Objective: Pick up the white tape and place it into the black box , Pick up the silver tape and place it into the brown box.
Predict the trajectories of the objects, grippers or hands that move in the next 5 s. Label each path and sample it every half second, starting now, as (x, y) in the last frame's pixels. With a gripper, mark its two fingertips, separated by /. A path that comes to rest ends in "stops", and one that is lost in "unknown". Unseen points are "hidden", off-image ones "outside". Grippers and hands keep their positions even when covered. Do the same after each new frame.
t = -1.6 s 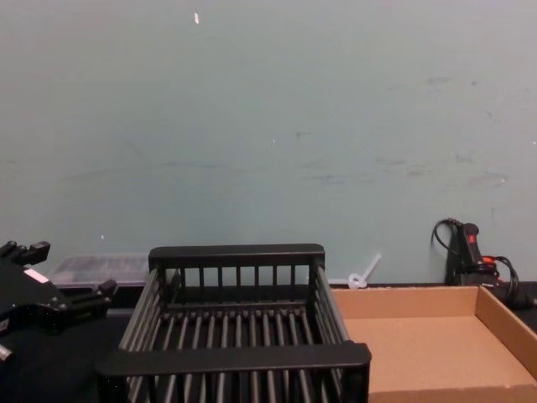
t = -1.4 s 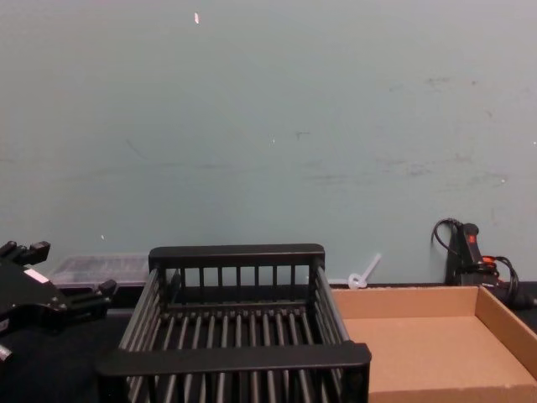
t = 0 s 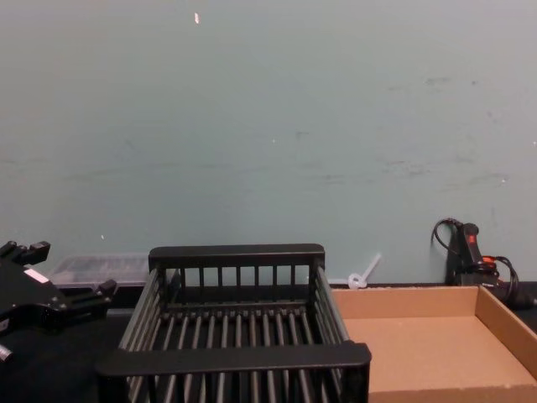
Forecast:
white tape roll: hidden hidden hidden hidden hidden hidden (478, 360) (413, 326) (357, 307) (311, 294) (278, 289)
right gripper: outside outside outside outside outside outside (495, 334)/(505, 324) (429, 298)/(439, 287) (374, 280)/(383, 270) (329, 267)/(337, 258) (295, 262)/(303, 254)

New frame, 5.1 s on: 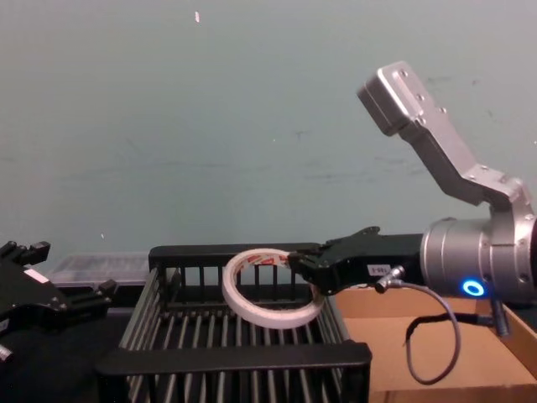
white tape roll: (274, 288) (274, 288) (270, 374) stops
right gripper: (290, 261)/(299, 254) (291, 261)/(300, 254) (280, 269)/(308, 248) (270, 276)/(320, 242) (278, 269)/(330, 234) (324, 258)/(375, 222) (356, 306)/(403, 277) (388, 355)/(430, 332) (420, 401)/(458, 387) (453, 401)/(488, 401) outside

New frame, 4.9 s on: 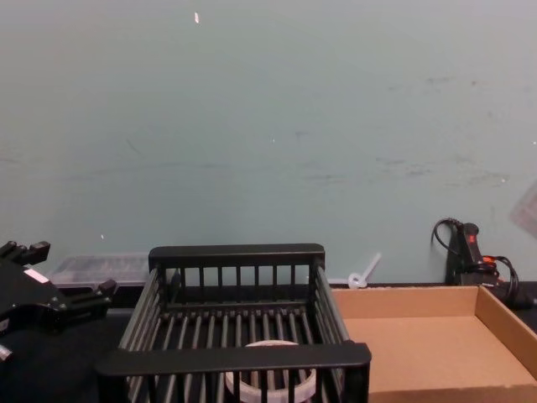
silver tape roll: hidden hidden hidden hidden hidden hidden hidden hidden hidden (430, 401) (446, 352)
right gripper: outside outside outside outside outside outside outside outside outside (428, 399)/(441, 383) (446, 336)/(458, 322)

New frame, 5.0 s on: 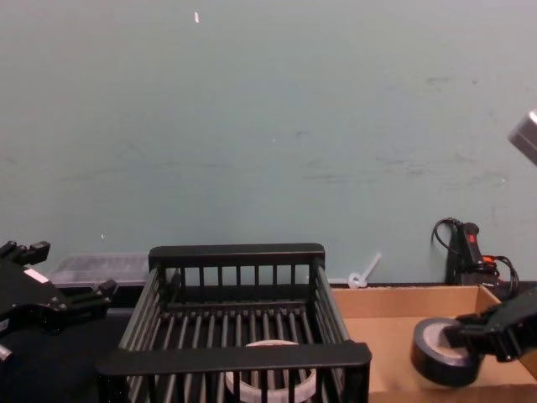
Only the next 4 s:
silver tape roll: (446, 352) (447, 341) (448, 343) (461, 364) stops
right gripper: (446, 336)/(458, 322) (447, 327)/(460, 316) (449, 328)/(461, 317) (441, 332)/(465, 316) (431, 339)/(475, 311) (445, 309)/(494, 278) (459, 279)/(513, 245) (487, 292)/(533, 260) (502, 299)/(535, 268)

